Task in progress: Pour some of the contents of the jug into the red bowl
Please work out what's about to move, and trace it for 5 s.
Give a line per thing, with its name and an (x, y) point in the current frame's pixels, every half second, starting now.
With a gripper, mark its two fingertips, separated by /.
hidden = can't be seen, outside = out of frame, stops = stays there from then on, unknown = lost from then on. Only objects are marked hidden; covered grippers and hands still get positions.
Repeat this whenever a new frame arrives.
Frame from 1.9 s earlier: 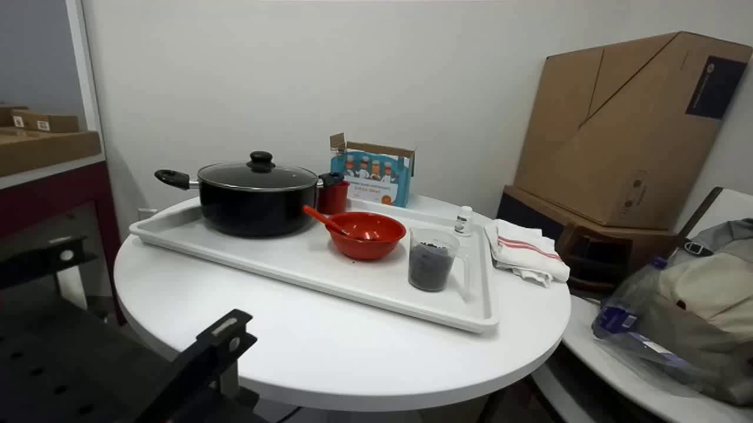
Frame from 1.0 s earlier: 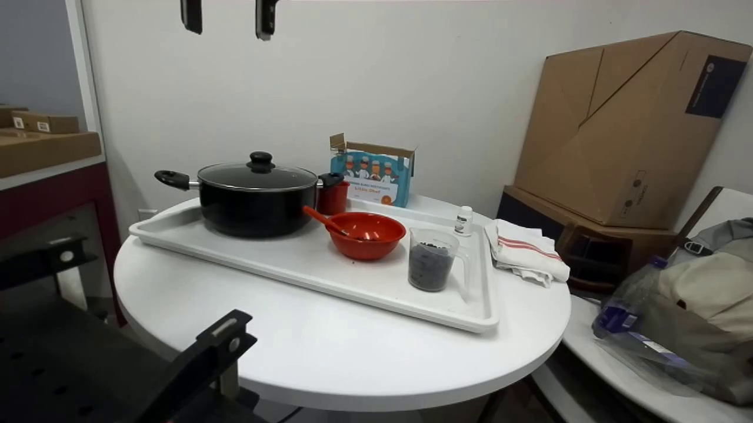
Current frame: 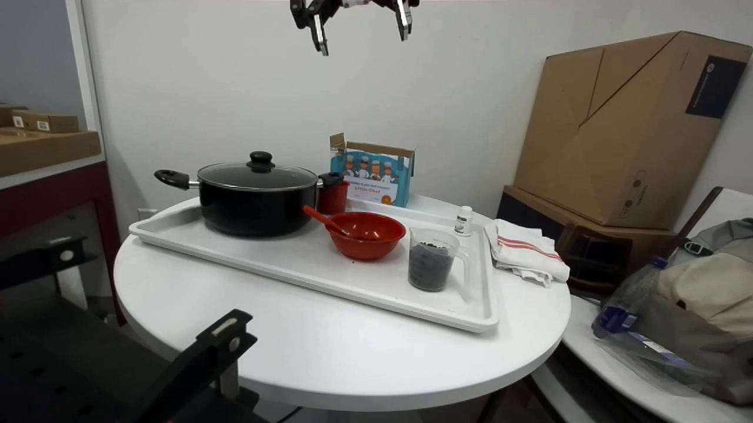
gripper: (405, 35)/(331, 52) (402, 43)/(329, 58) (513, 45)/(437, 70) (533, 114)/(476, 130) (499, 175)/(452, 180) (492, 193)/(453, 196) (474, 215)/(437, 217) (485, 234)/(449, 237) (495, 240)/(459, 244) (500, 232)/(466, 238) (494, 249)/(460, 255)

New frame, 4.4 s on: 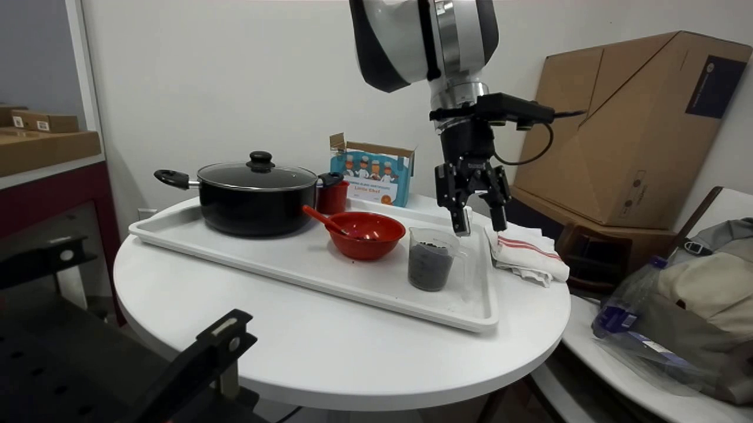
clear plastic jug with dark contents: (434, 260) (434, 260) (434, 260) (435, 258) (440, 233) (445, 208) (441, 190) (424, 183) (406, 176) stops
gripper: (500, 231)/(466, 237) (495, 246)/(461, 252) (491, 257)/(461, 264) (479, 265)/(467, 268) (469, 257)/(460, 260) (478, 224)/(471, 227) (482, 152)/(478, 155) (427, 130)/(426, 132) (418, 140)/(419, 142) (417, 142)/(421, 144) (416, 137)/(420, 137)

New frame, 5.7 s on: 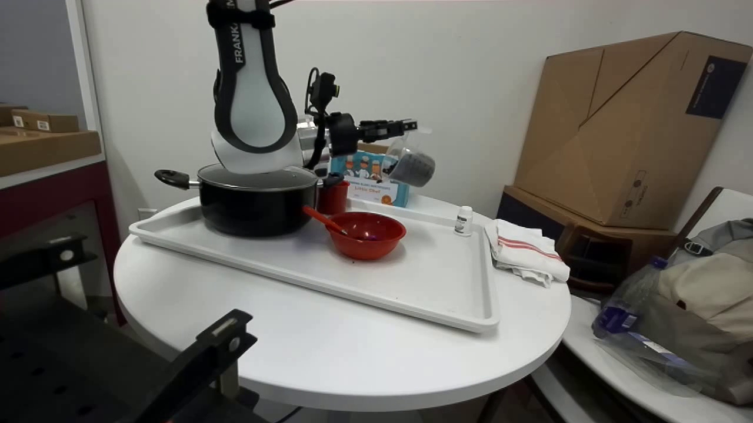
clear plastic jug with dark contents: (407, 161) (407, 161) (408, 155) (413, 160) (417, 166) (421, 171) (414, 180) (406, 190) (398, 194) (404, 192) (439, 199)
gripper: (411, 124)/(416, 125) (410, 125)/(415, 125) (410, 118)/(416, 118) (411, 117)/(416, 117) (419, 125)/(423, 125) (430, 130)/(433, 132) (437, 140)/(436, 143) (435, 155)/(428, 160) (427, 168)/(417, 173) (430, 174)/(416, 178) (463, 189)/(447, 192)

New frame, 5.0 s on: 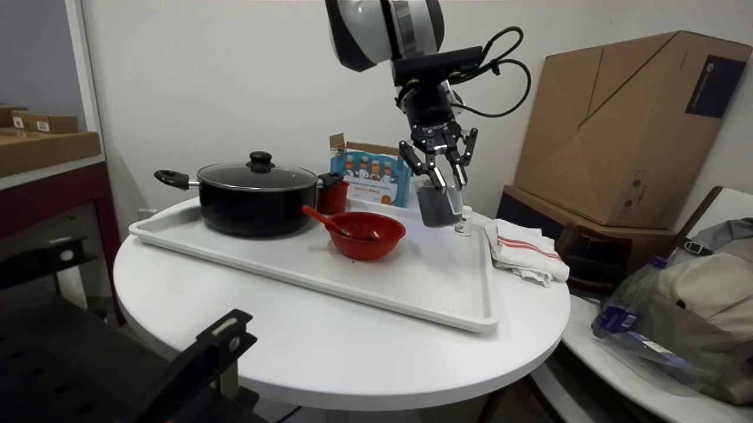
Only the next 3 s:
clear plastic jug with dark contents: (439, 199) (432, 220) (435, 253) (437, 256) stops
gripper: (463, 189)/(447, 192) (449, 219)/(433, 221) (447, 257)/(430, 255) (455, 270)/(421, 262) (461, 204)/(406, 197) (410, 100)/(363, 112) (366, 70)/(321, 86)

